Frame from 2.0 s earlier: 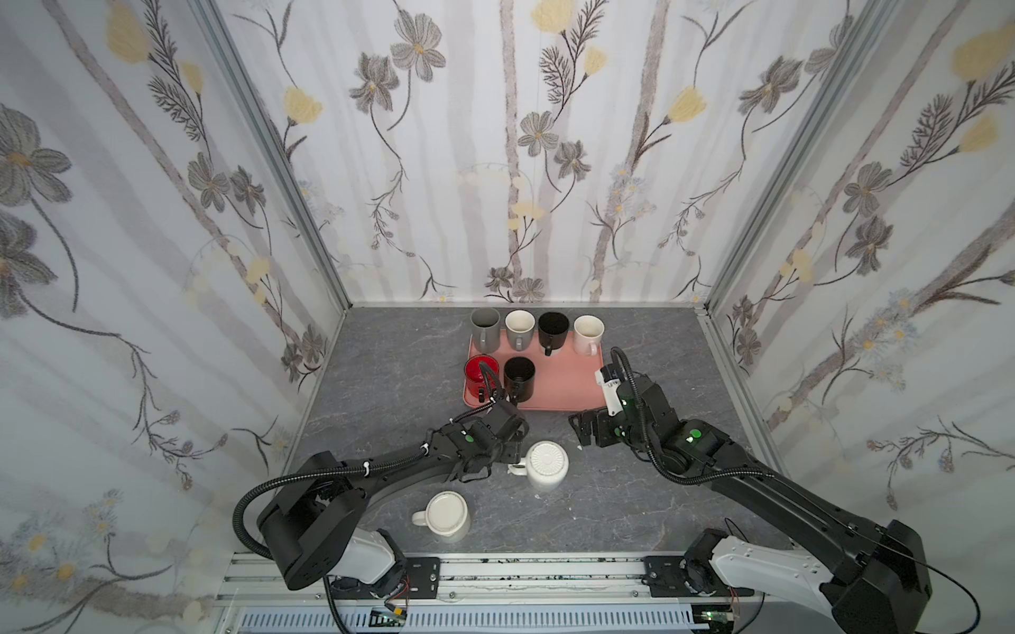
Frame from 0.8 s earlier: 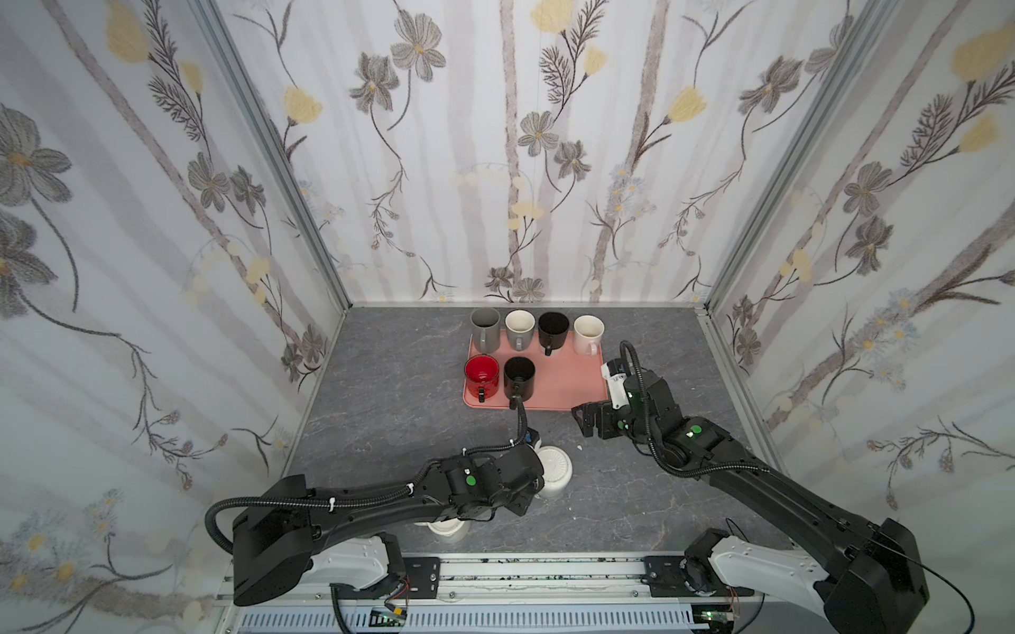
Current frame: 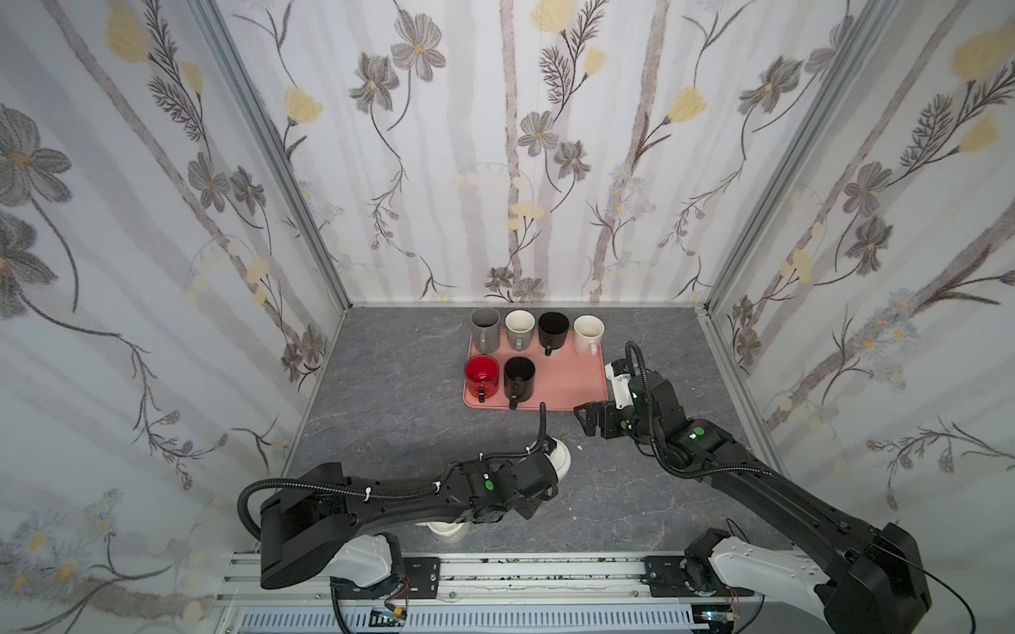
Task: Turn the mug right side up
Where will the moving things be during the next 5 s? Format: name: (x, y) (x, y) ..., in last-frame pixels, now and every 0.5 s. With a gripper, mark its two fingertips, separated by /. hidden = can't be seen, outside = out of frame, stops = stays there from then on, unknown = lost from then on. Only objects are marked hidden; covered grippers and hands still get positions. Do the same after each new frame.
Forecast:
white mug: (549, 463) (546, 458) (542, 420) (532, 368) (536, 336) (551, 330) (557, 334) (562, 338) (564, 353) (563, 377) (557, 382)
left gripper: (536, 483)/(546, 488) (534, 480)/(542, 483) (525, 444)/(533, 449) (522, 396)/(530, 399) (527, 366)/(535, 371) (534, 360)/(543, 365) (528, 360)/(539, 366) (522, 360)/(536, 367) (499, 363)/(523, 370) (465, 369)/(503, 372) (462, 369)/(500, 372)
right gripper: (588, 434)/(574, 409) (590, 433)/(576, 407) (599, 431)/(584, 398) (583, 411)/(574, 387) (554, 380)/(561, 372) (550, 371)/(558, 365) (558, 371)/(565, 365) (566, 371)/(571, 366) (569, 382)/(572, 376) (568, 399)/(569, 391) (560, 406)/(560, 396)

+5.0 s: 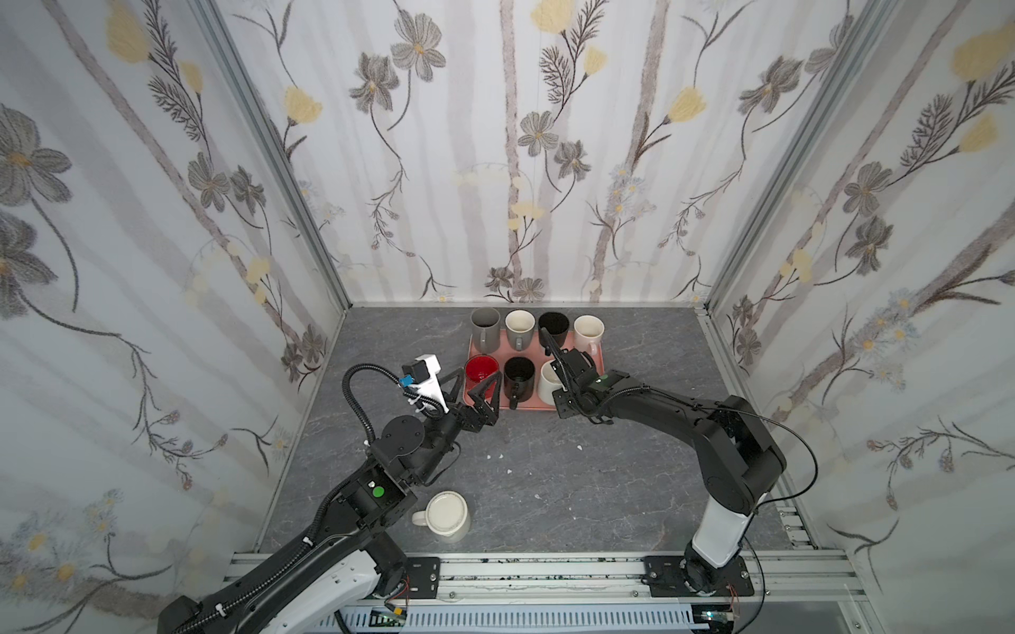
white mug with red interior: (446, 515) (446, 515) (446, 515) (446, 515) (446, 515) (444, 514) (463, 480) (474, 460) (474, 459) (476, 456) (485, 449)
left gripper: (462, 369)/(500, 372) (462, 369)/(500, 372) (458, 371)/(497, 372) (417, 375)/(460, 365) (382, 383)/(423, 363) (378, 388)/(419, 366) (394, 390)/(436, 371) (427, 412)/(457, 395) (448, 450)/(469, 447) (465, 474)/(487, 483) (481, 474)/(501, 483)
right gripper: (560, 406)/(560, 396) (557, 407)/(557, 396) (554, 413)/(547, 394) (517, 483)/(490, 462) (463, 526)/(439, 486) (444, 538)/(423, 496) (476, 504)/(463, 455) (517, 488)/(499, 447) (528, 480)/(509, 455) (536, 473)/(517, 448) (544, 469)/(525, 444)

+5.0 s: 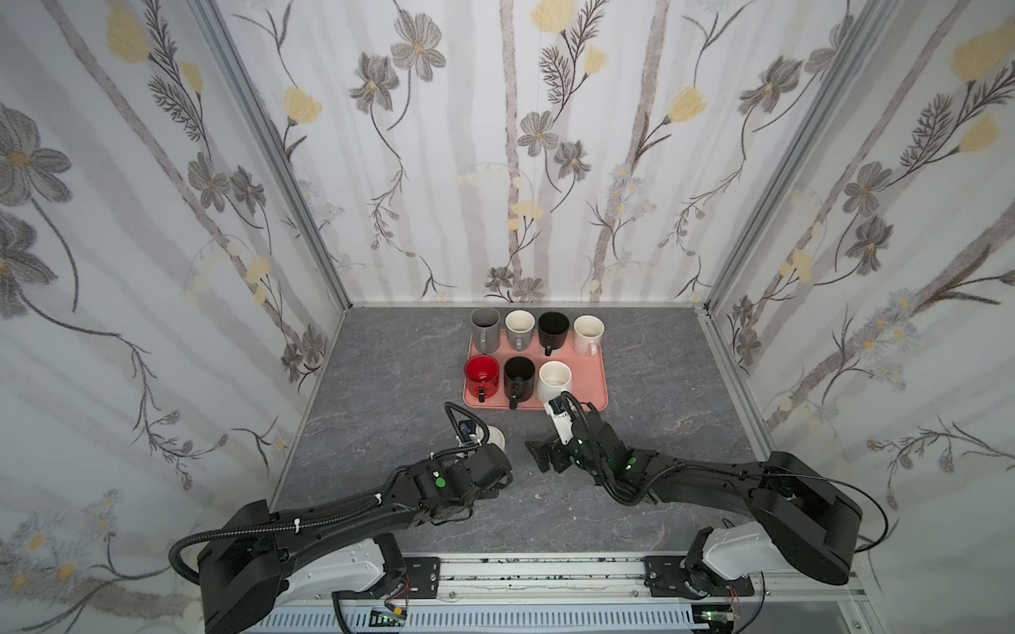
white mug with red interior: (485, 449) (488, 448) (500, 443) (517, 439) (517, 439) (517, 439) hidden (519, 434) (518, 434) (520, 418) (531, 370)
left gripper: (481, 474)/(501, 483) (477, 458)/(495, 466) (492, 442)/(505, 455) (507, 423)/(522, 436) (502, 414)/(518, 424) (507, 447)/(525, 456) (511, 455)/(530, 463) (516, 454)/(531, 461) (518, 454)/(527, 460) (513, 442)/(521, 446) (522, 394)/(530, 399)
right gripper: (544, 469)/(525, 444) (547, 467)/(530, 439) (554, 462)/(538, 434) (560, 456)/(544, 426) (569, 446)/(556, 414) (578, 442)/(566, 411) (581, 440)/(568, 411) (582, 439)/(569, 411) (583, 440)/(570, 410) (588, 441)/(573, 408) (568, 411)/(571, 391)

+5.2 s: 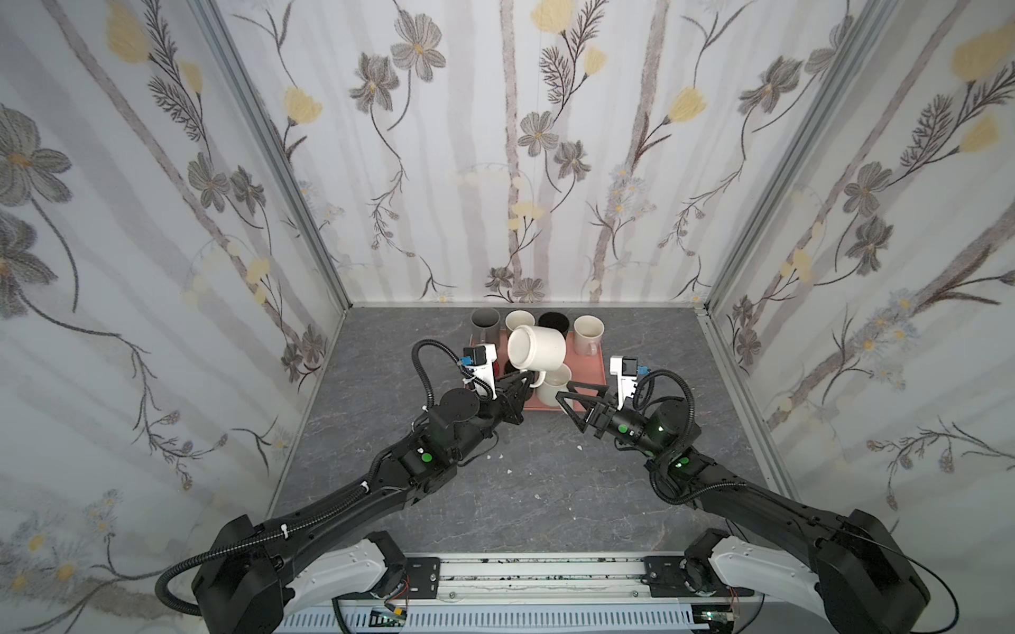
white mug with red interior: (536, 350) (555, 336) (564, 334) (570, 336) (583, 348) (592, 374) (595, 381) stops
left gripper: (528, 374)/(536, 379) (542, 361)/(550, 366) (547, 359)/(556, 364) (534, 355)/(553, 363) (496, 361)/(528, 366) (473, 373)/(510, 374) (468, 375)/(506, 377) (467, 374)/(505, 374) (463, 362)/(496, 358) (431, 342)/(458, 334) (394, 362)/(429, 360)
right gripper: (557, 396)/(569, 384) (557, 378)/(563, 367) (562, 367)/(569, 361) (570, 366)/(576, 361) (587, 376)/(591, 371) (594, 399)/(597, 391) (590, 407)/(593, 397) (590, 408)/(590, 391) (593, 405)/(594, 381) (602, 403)/(609, 379) (611, 401)/(618, 378)

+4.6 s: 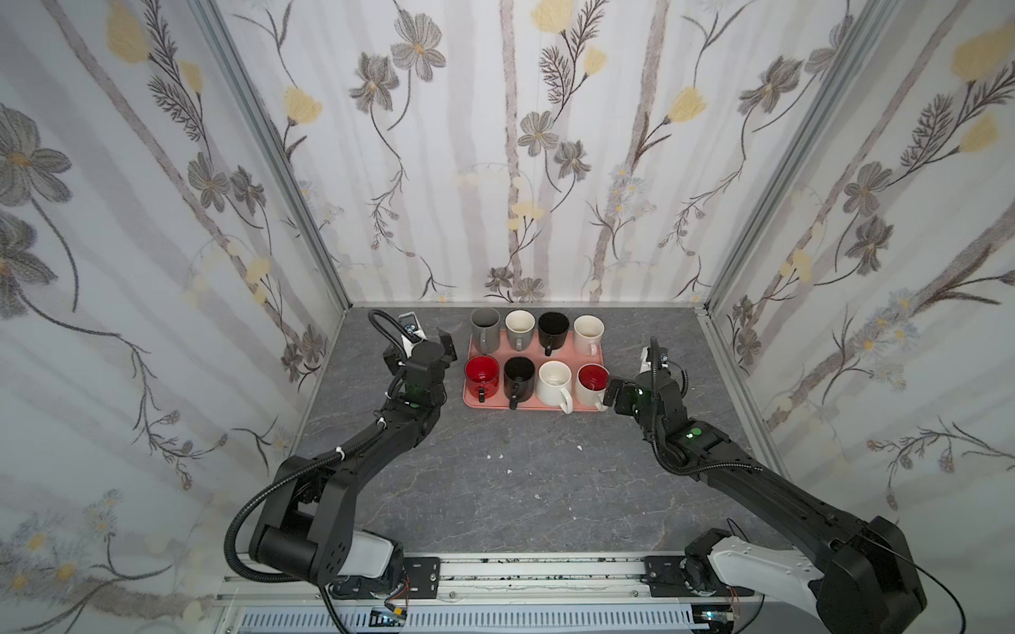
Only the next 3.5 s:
left gripper: (411, 336)/(441, 328) (389, 371)/(425, 371) (381, 387)/(417, 382) stops
right gripper: (604, 403)/(612, 379) (614, 401)/(620, 377) (625, 404)/(633, 376) (642, 410)/(650, 382) (654, 415)/(663, 386) stops

